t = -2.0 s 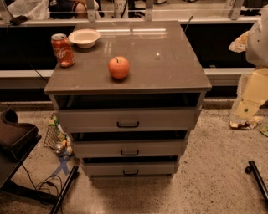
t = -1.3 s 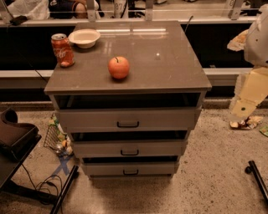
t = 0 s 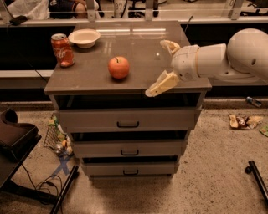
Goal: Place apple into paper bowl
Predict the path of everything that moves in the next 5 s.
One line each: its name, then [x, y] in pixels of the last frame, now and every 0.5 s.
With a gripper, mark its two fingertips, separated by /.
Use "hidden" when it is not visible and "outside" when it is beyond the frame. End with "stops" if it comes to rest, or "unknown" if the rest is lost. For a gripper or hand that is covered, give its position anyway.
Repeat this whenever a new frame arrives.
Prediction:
red apple: [119, 68] [119, 68] [119, 68] [119, 68] [118, 68] [116, 69] [115, 69] [113, 68] [112, 61] [99, 56] [94, 55]
robot gripper: [147, 94]/[161, 43] [139, 92]/[154, 44] [130, 89]/[146, 45] [119, 85]/[137, 48] [111, 81]/[126, 54] [106, 78]/[118, 59] [105, 77]/[116, 60] [104, 75]/[114, 58] [103, 69]/[113, 51] [90, 63]/[100, 49] [85, 62]/[94, 48]

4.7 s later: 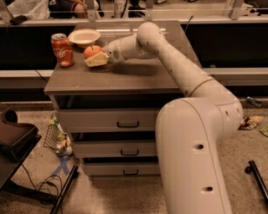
red apple: [94, 55] [94, 55] [95, 47] [97, 36] [99, 24] [91, 23] [86, 22] [81, 24] [75, 27] stops
robot gripper: [85, 62]/[94, 48] [85, 62]/[94, 48] [86, 55]/[96, 41] [88, 43]/[98, 30] [90, 32]/[100, 20] [82, 30]/[91, 18] [77, 29]/[86, 18] [72, 31]/[81, 20] [66, 34]/[75, 23] stops

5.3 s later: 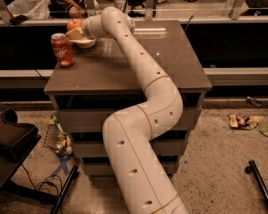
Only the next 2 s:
red apple: [76, 28] [76, 29] [76, 31] [78, 32] [85, 35]
robot gripper: [66, 35]/[75, 23] [67, 37]/[76, 25] [67, 38]/[76, 26] [67, 39]/[78, 26] [67, 41]/[85, 25]

